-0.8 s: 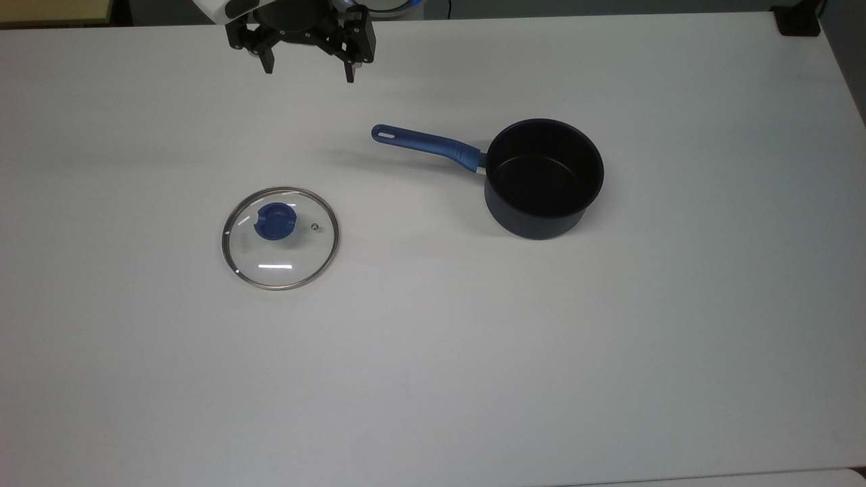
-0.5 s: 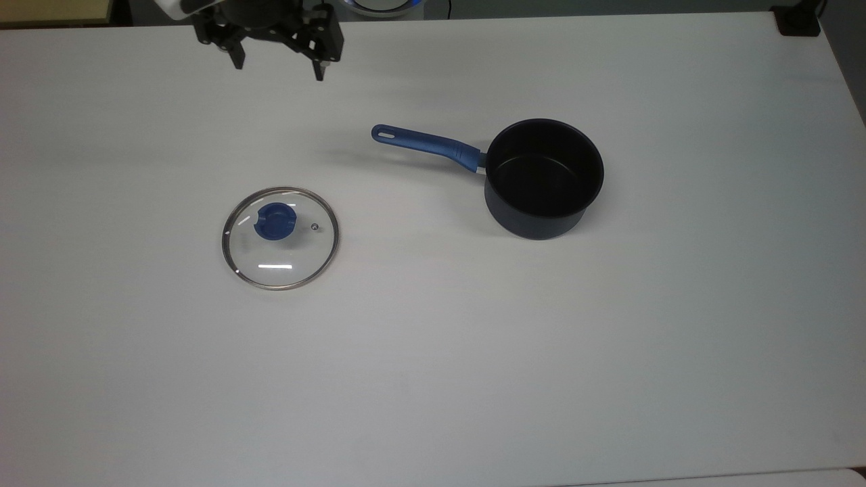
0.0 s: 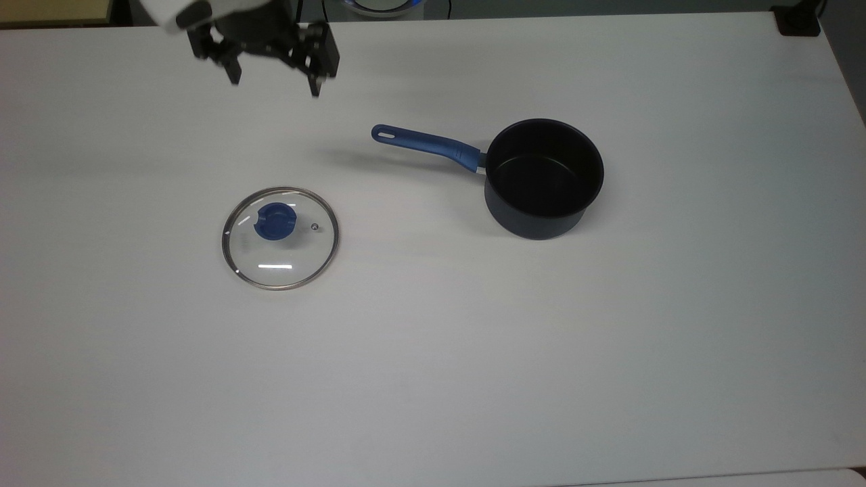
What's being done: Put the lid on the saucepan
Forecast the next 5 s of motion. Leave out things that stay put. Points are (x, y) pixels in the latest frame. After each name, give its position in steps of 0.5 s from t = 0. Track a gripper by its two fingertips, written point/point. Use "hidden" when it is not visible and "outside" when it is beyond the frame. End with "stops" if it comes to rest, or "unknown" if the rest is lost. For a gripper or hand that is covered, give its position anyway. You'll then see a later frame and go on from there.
glass lid with blue knob: (280, 237) (280, 237) (280, 237) (280, 237) (280, 237) (280, 237) (280, 237) (279, 237) (277, 228) (294, 208) (394, 198)
robot gripper: (235, 84)/(315, 95) (216, 149)/(288, 164) (230, 193)/(298, 206) (240, 210)/(302, 223) (247, 219)/(301, 230) (250, 219)/(299, 230) (250, 220)/(299, 231) (251, 221)/(297, 230) (250, 214)/(294, 223) (264, 189)/(309, 200) (368, 176)/(415, 185)

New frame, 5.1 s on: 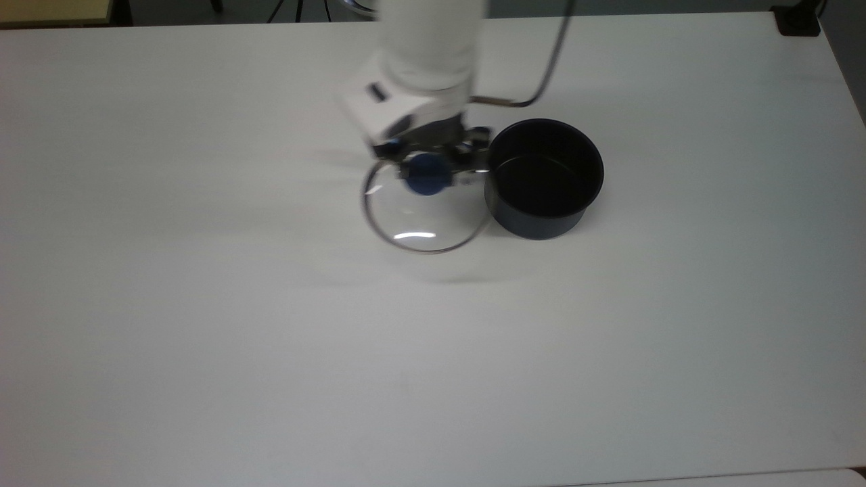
glass lid with blue knob: (428, 196) (499, 180) (544, 163) (540, 158) (536, 159) (535, 161) (536, 161) (541, 160) (544, 167) (542, 171) (533, 175)
robot gripper: (403, 174)/(451, 183) (479, 160)/(526, 166) (527, 145)/(575, 151) (523, 143)/(570, 149) (521, 143)/(566, 149) (521, 143)/(566, 149) (522, 143)/(567, 149) (526, 142)/(570, 148) (527, 149)/(572, 155) (523, 150)/(574, 161) (503, 147)/(571, 162)

